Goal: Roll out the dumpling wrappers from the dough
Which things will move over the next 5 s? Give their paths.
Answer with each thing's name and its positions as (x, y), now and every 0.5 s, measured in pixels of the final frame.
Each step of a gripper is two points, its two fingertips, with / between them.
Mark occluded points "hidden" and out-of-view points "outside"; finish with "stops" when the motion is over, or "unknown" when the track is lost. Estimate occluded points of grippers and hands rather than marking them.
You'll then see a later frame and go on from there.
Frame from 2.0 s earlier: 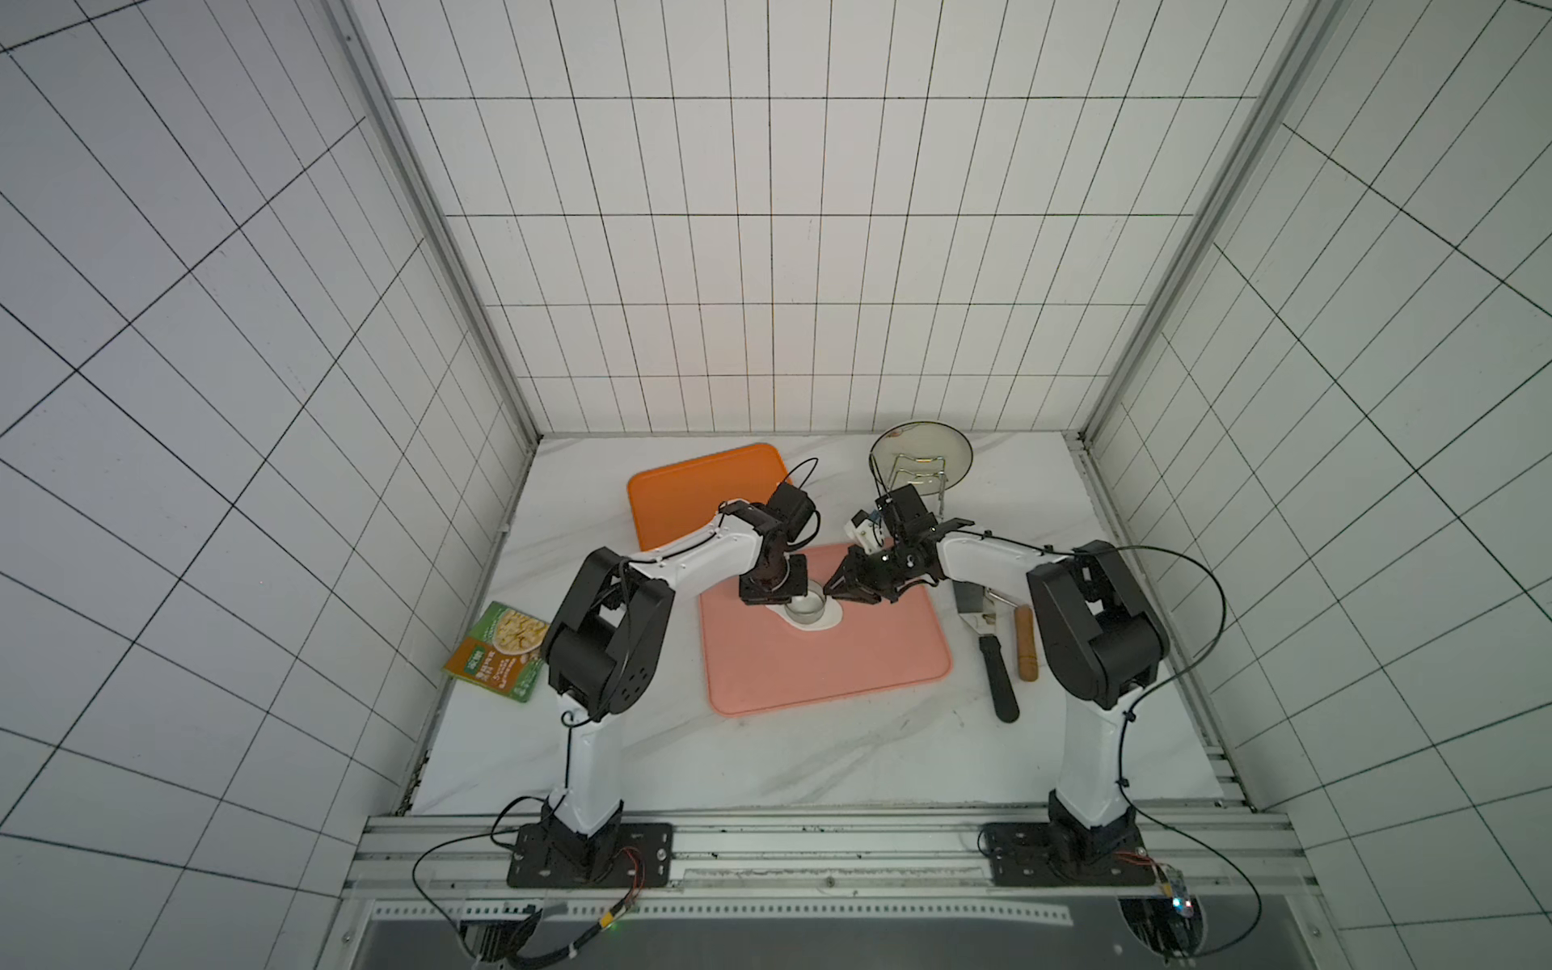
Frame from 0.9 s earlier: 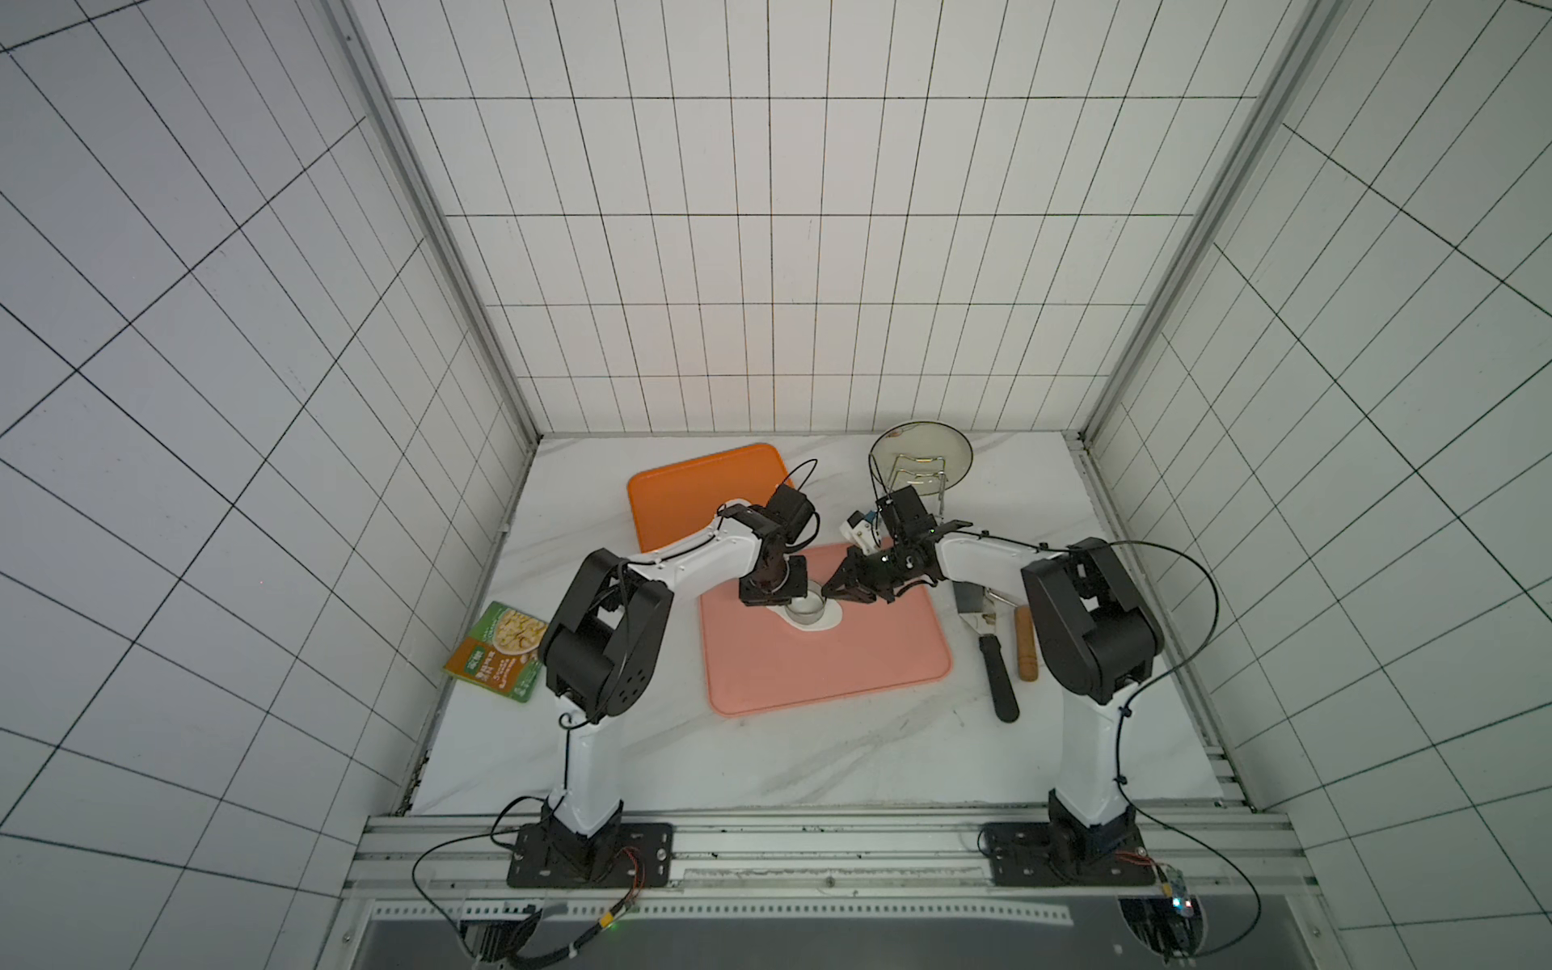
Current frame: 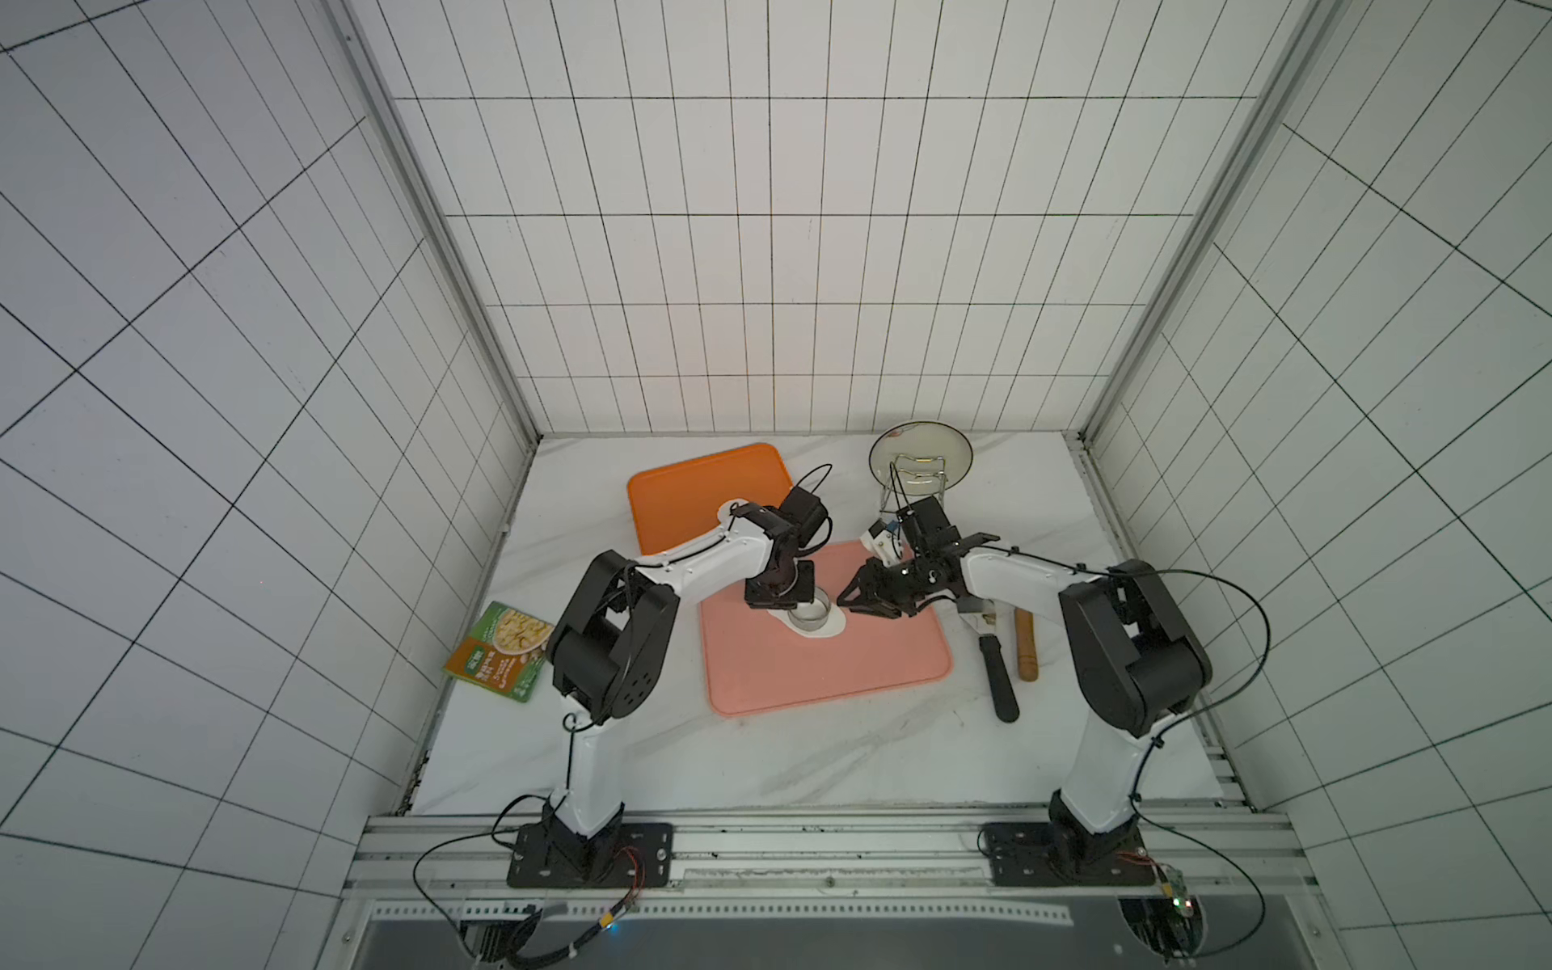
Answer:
robot's right gripper: (838, 601)/(849, 606) (839, 615)/(850, 621) (831, 613)/(842, 620) (827, 611)/(834, 616) (829, 614)/(830, 615) (838, 606)/(838, 606) (835, 594)/(835, 594) (820, 600)/(820, 600) stops

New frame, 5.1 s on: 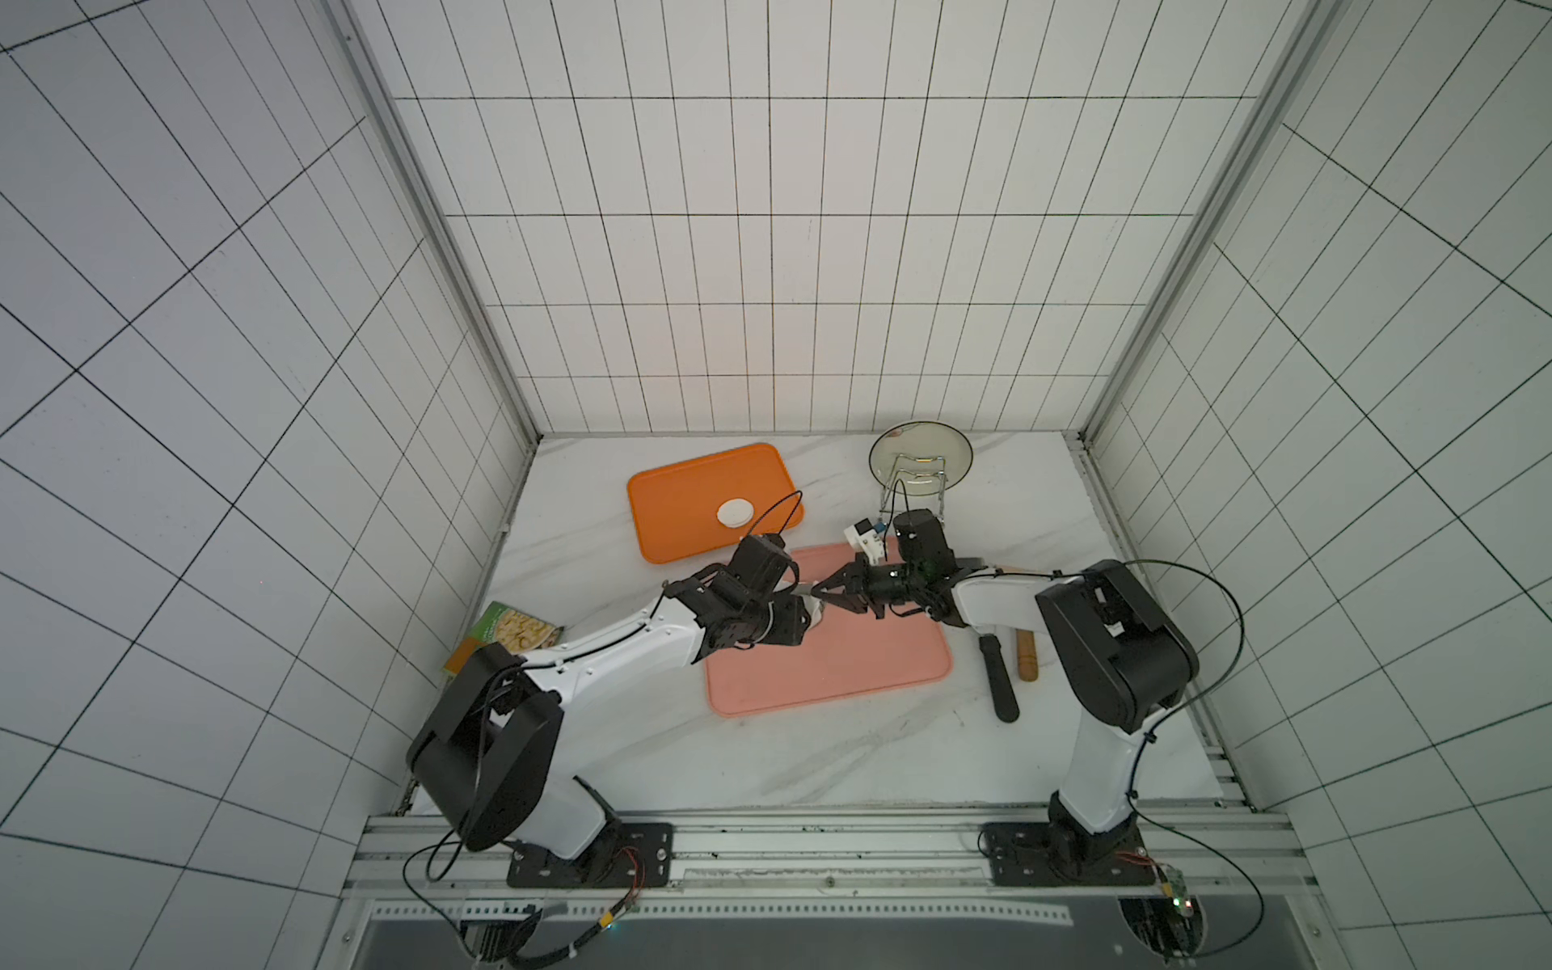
white dough scrap: (798, 609) hidden hidden hidden hidden hidden hidden hidden (798, 604) (791, 601) (774, 587)
robot's left gripper: (780, 620)/(807, 622) (790, 620)/(817, 624) (796, 606)/(820, 611) (806, 606)/(820, 609) (812, 608)/(814, 608) (809, 605)/(810, 605) (807, 604)/(809, 604) (804, 605)/(805, 605) (788, 605)/(789, 605) (769, 596)/(770, 595) (750, 580)/(751, 579)
robot's right gripper: (811, 591)/(811, 591) (809, 589)/(810, 589) (815, 588)/(815, 589) (815, 590)/(815, 590) (822, 587)/(828, 595) (838, 601)/(848, 608) (821, 592)/(831, 599) (820, 599)/(829, 604) stops

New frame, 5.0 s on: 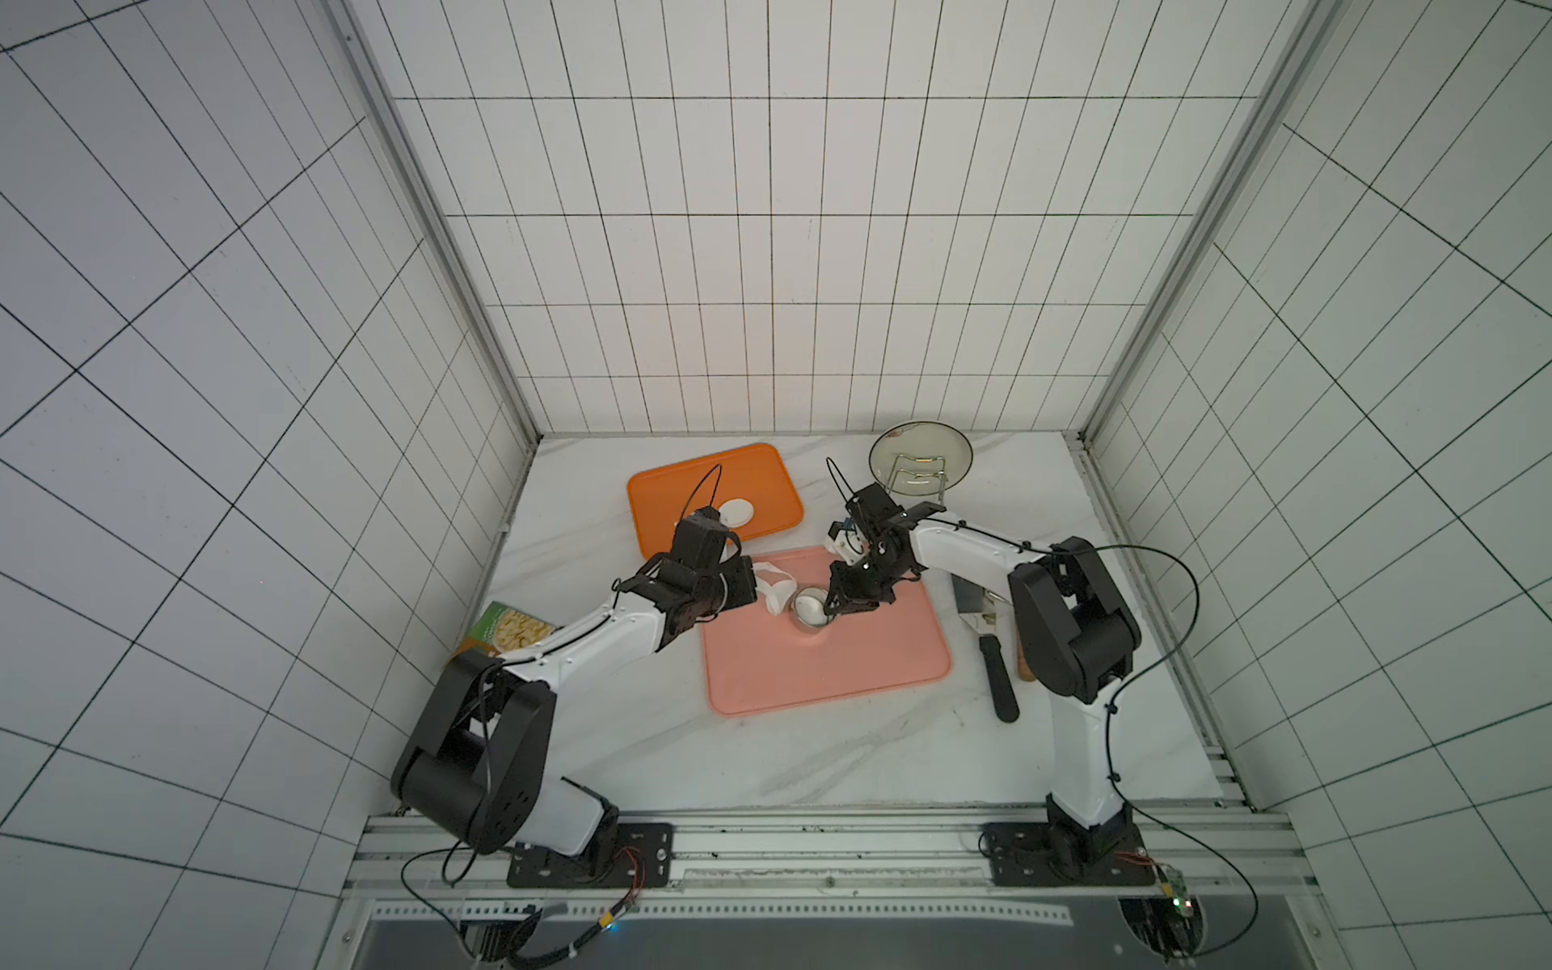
white dough scrap: (774, 587) (752, 580) (759, 594) (764, 604) (762, 600) (760, 596) (757, 594) (753, 600) (732, 601) (723, 611) (723, 611)
robot's left gripper: (750, 580)/(751, 579) (729, 571)/(730, 570) (731, 584)/(732, 584) (709, 611)/(743, 600) (700, 608)/(741, 592) (701, 610)/(748, 588) (704, 603)/(753, 585) (701, 603)/(750, 586) (677, 593)/(728, 574) (688, 607)/(735, 578) (701, 608)/(735, 583)
robot's right gripper: (825, 611)/(832, 611) (826, 613)/(833, 613) (824, 612)/(833, 612) (823, 610)/(832, 611) (821, 607)/(832, 607) (810, 579)/(828, 580) (760, 546)/(795, 552) (744, 572)/(780, 574) (744, 581)/(783, 580) (750, 573)/(785, 566) (751, 588)/(777, 580)

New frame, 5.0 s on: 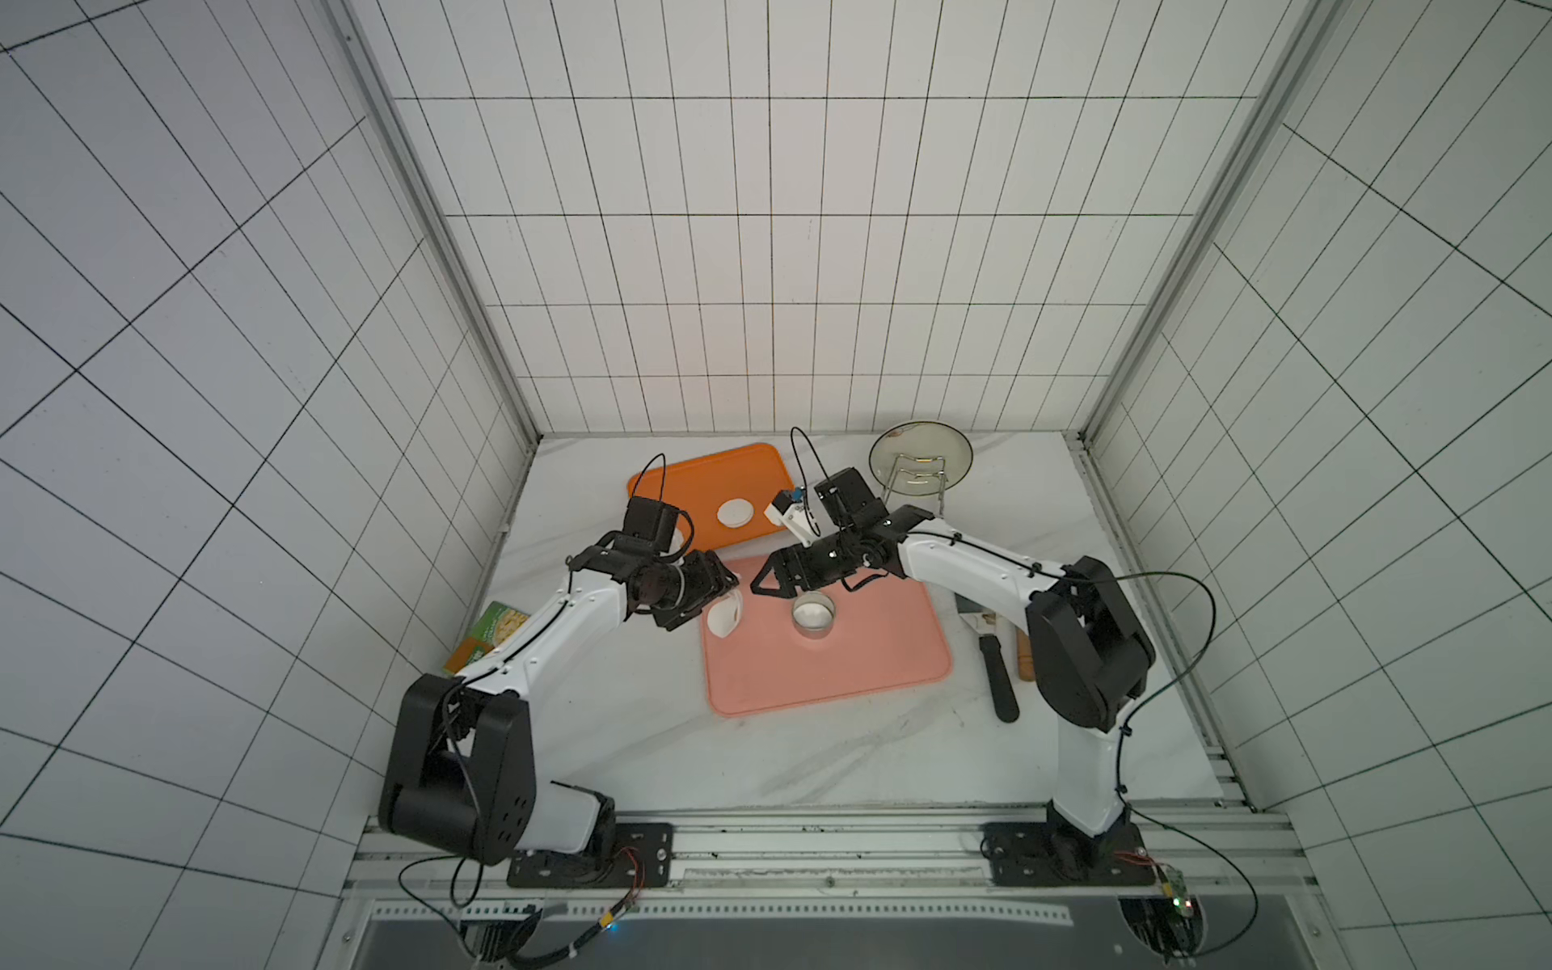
white dough scrap: (723, 611) (716, 602) (717, 593) (735, 589) (735, 587) (734, 590) (735, 599) (742, 605) (756, 614) stops
robot's left gripper: (701, 608)/(735, 583) (710, 603)/(744, 573) (695, 591)/(724, 559) (714, 599)/(743, 566) (722, 595)/(748, 560) (715, 591)/(741, 552) (723, 599)/(748, 561) (718, 594)/(740, 554) (701, 583)/(720, 543) (698, 596)/(721, 565) (724, 620)/(755, 596)
robot's right gripper: (751, 588)/(777, 580) (739, 591)/(755, 584) (738, 589)/(757, 583) (735, 579)/(755, 570) (747, 572)/(749, 571) (746, 581)/(757, 577) (741, 571)/(755, 564) (747, 570)/(749, 569) (745, 596)/(763, 589) (767, 578)/(789, 572) (827, 589)/(849, 587)

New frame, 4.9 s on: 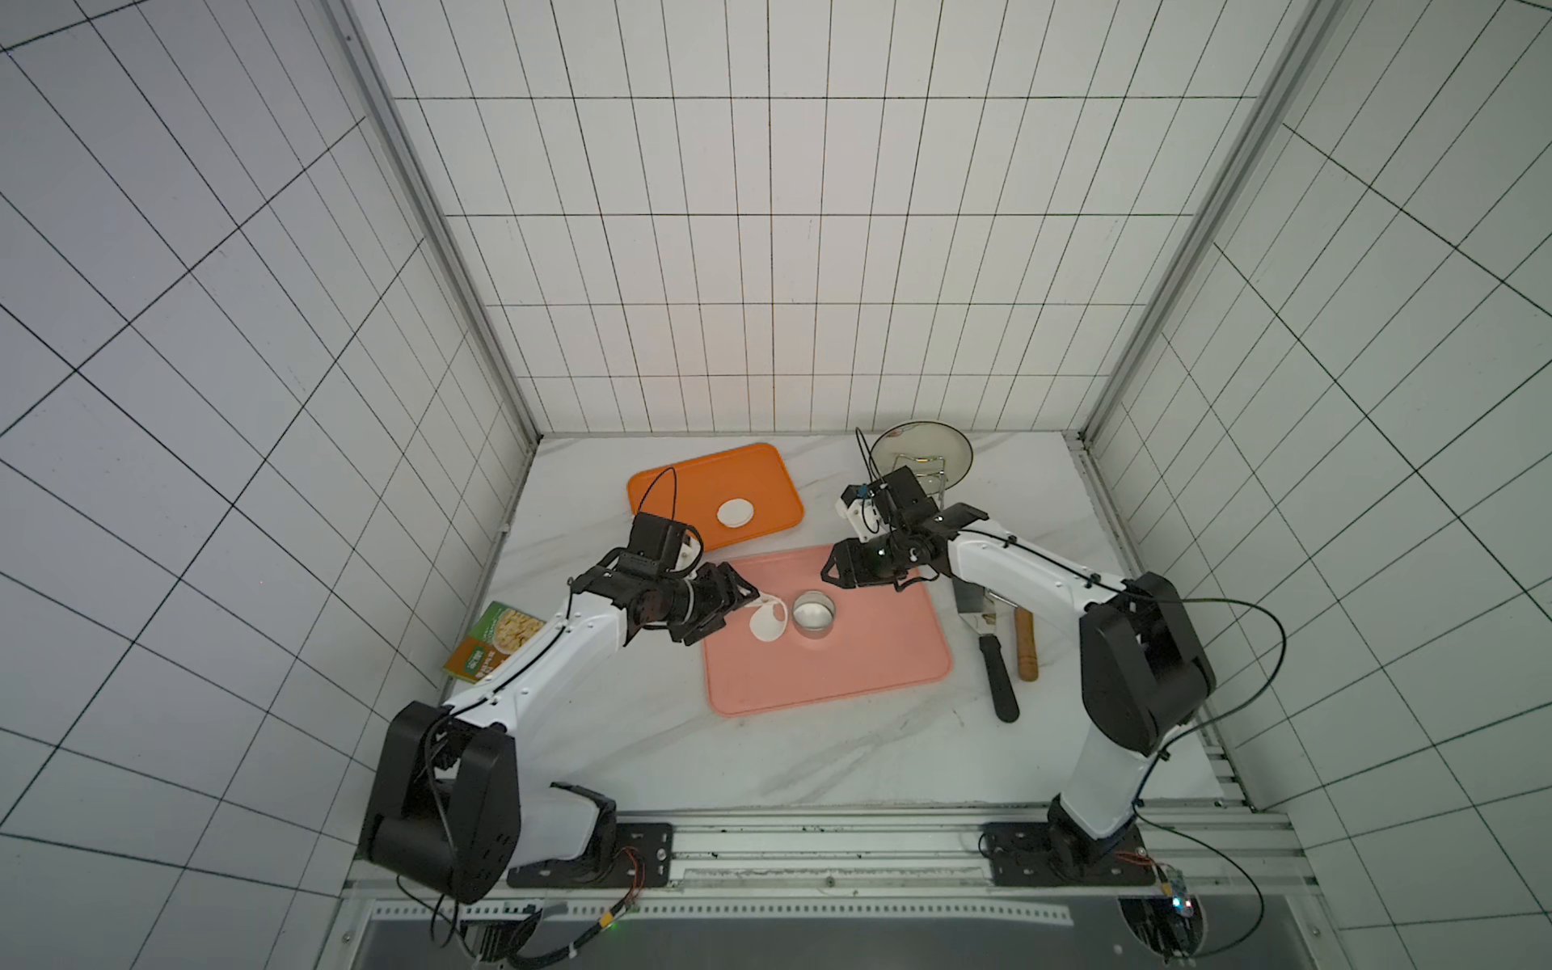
metal ring cutter: (812, 614) (817, 614) (824, 614) (849, 599) (853, 596) (856, 594) (858, 599) (856, 598) (856, 596) (857, 593) (869, 578)
round dough wrapper: (812, 618) (817, 618) (824, 618) (847, 603) (851, 600) (854, 597) (858, 603) (866, 633) (866, 641) stops
robot's left gripper: (725, 620)/(755, 595) (722, 619)/(753, 595) (723, 621)/(754, 597) (759, 594)/(786, 579) (810, 581)/(832, 574) (828, 585)/(842, 582) (839, 594)/(841, 593) (832, 594)/(833, 594) (825, 590)/(826, 590) (837, 591)/(838, 591) (821, 577)/(844, 575)
robot's right gripper: (822, 576)/(844, 574) (827, 613)/(848, 611) (839, 612)/(845, 610) (866, 594)/(868, 593) (870, 590)/(872, 589) (870, 589)/(873, 589) (872, 592)/(876, 592) (871, 582)/(897, 583) (876, 578)/(898, 581) (871, 588)/(878, 589) (880, 578)/(883, 578)

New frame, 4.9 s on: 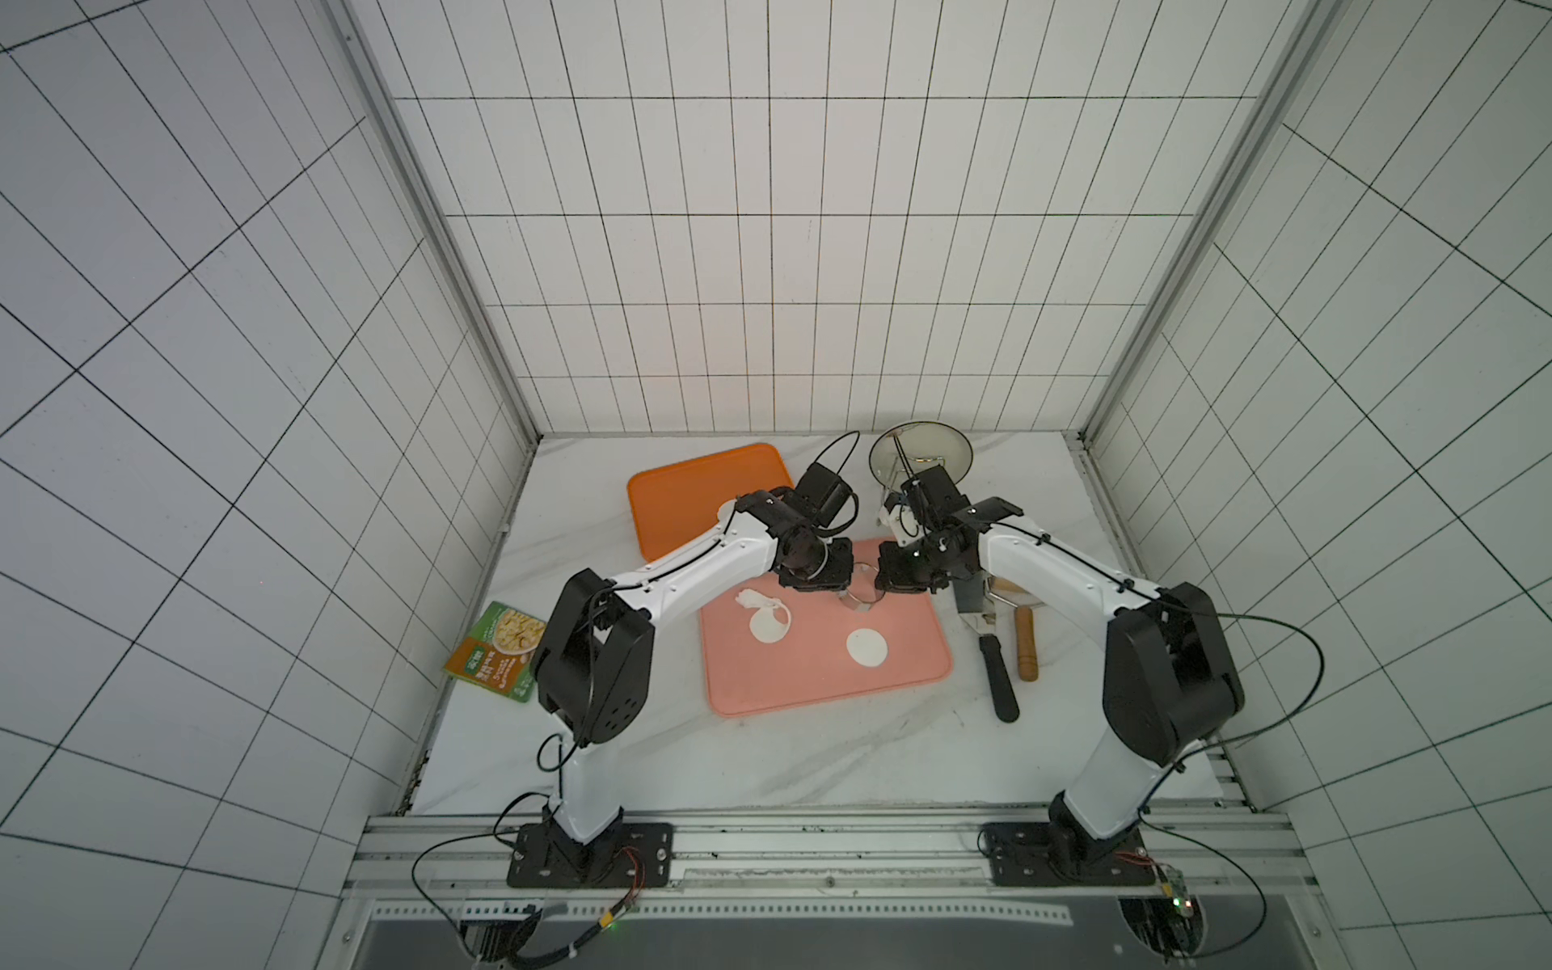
metal ring cutter: (861, 584) (902, 553) (972, 531) (1008, 524) stops
robot's left gripper: (831, 582)/(847, 581) (775, 568)/(800, 562) (756, 595)/(779, 587) (753, 600)/(776, 592) (750, 605)/(773, 596) (743, 593)/(774, 581) (723, 577)/(776, 557) (730, 581)/(780, 562) (730, 590)/(778, 571) stops
robot's right gripper: (878, 583)/(880, 583) (923, 553)/(925, 553) (1013, 522)/(1015, 523) (1032, 529)/(1034, 530) (1026, 530)/(1038, 536) (1016, 499)/(1065, 528) (984, 530)/(1027, 565) (948, 605)/(993, 628) (958, 633)/(1006, 650) (960, 651)/(1003, 664) (960, 652)/(995, 660)

